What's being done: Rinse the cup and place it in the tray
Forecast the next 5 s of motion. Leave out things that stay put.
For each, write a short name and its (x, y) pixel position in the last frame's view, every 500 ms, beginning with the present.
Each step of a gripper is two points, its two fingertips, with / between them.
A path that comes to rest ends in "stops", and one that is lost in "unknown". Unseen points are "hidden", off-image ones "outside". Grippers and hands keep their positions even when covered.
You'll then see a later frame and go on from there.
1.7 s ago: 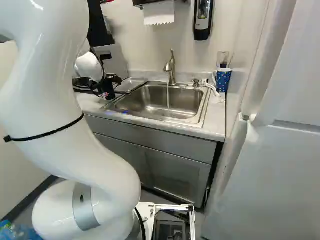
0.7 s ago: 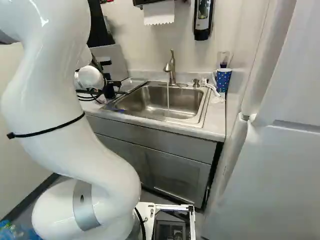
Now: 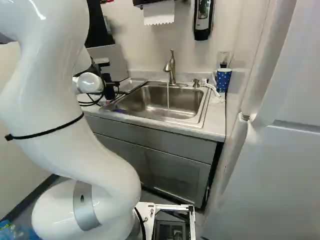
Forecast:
dark blue cup: (108, 87) (108, 87) (108, 87) (106, 87) (106, 85) (105, 82) (107, 78) (110, 74) (115, 72) (123, 72) (131, 74)
black robot gripper: (98, 84)/(118, 85) (98, 84)/(118, 85) (98, 84)/(118, 85) (100, 85)/(113, 85) (100, 83)/(112, 83) (99, 80)/(111, 80) (101, 76)/(113, 76) (104, 72)/(116, 72) (108, 70)/(121, 70) (116, 70)/(129, 70) (124, 72)/(137, 72)

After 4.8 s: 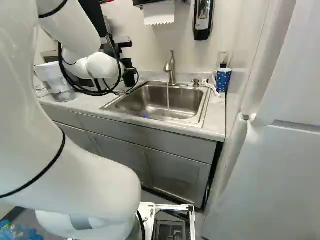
dark blue cup: (128, 73) (135, 75) (142, 78) (149, 81) (154, 85) (158, 89) (163, 93) (168, 94) (170, 93) stops
black robot gripper: (122, 71)/(134, 71) (129, 74)/(142, 74) (136, 76)/(149, 76) (143, 79)/(156, 79) (148, 83)/(160, 83) (152, 88)/(164, 88) (157, 92)/(170, 92) (162, 93)/(174, 93) stops

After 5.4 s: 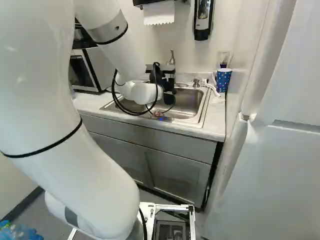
dark blue cup: (169, 91) (169, 91) (169, 91) (169, 91) (169, 91) (169, 91) (169, 91) (169, 91) (167, 91) (164, 91) (159, 91)
black robot gripper: (163, 91)/(175, 91) (163, 91)/(175, 91) (163, 91)/(175, 91) (163, 91)/(175, 91) (163, 91)/(175, 91) (163, 91)/(175, 91) (163, 91)/(175, 91) (163, 91)/(175, 91) (161, 91)/(173, 91) (158, 91)/(170, 91) (154, 91)/(166, 91)

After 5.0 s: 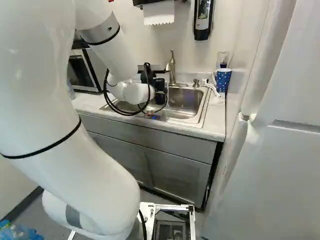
dark blue cup: (159, 91) (152, 87) (145, 83) (142, 79) (140, 75) (137, 70) (134, 65) stops
black robot gripper: (154, 91)/(166, 91) (146, 86)/(159, 86) (138, 82)/(151, 82) (136, 78)/(149, 78) (133, 73)/(146, 73) (130, 68)/(143, 68) (128, 63)/(141, 63) (127, 61)/(140, 62) (127, 61)/(140, 64) (128, 59)/(140, 66) (130, 58)/(139, 68)

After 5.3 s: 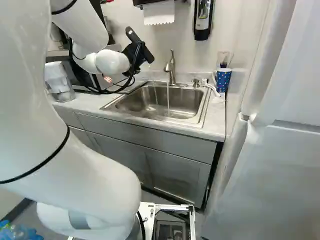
black robot gripper: (131, 58)/(138, 68) (133, 58)/(138, 69) (135, 58)/(137, 70) (137, 58)/(136, 71) (138, 59)/(134, 71) (138, 59)/(134, 71) (138, 59)/(134, 71) (137, 58)/(135, 71) (135, 58)/(137, 71) (134, 58)/(138, 70) (132, 58)/(139, 69)

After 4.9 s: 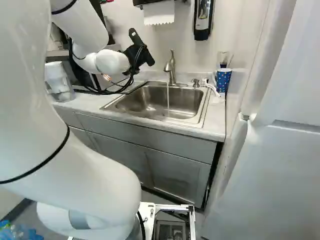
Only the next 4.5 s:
dark blue cup: (134, 64) (134, 64) (134, 64) (134, 64) (134, 64) (134, 64) (130, 62) (128, 65) (127, 68) (126, 71)
black robot gripper: (132, 58)/(138, 69) (130, 58)/(139, 67) (129, 59)/(140, 66) (127, 61)/(140, 64) (127, 61)/(140, 61) (127, 61)/(140, 61) (124, 61)/(136, 61) (122, 63)/(134, 63) (121, 67)/(133, 67) (121, 69)/(133, 69)

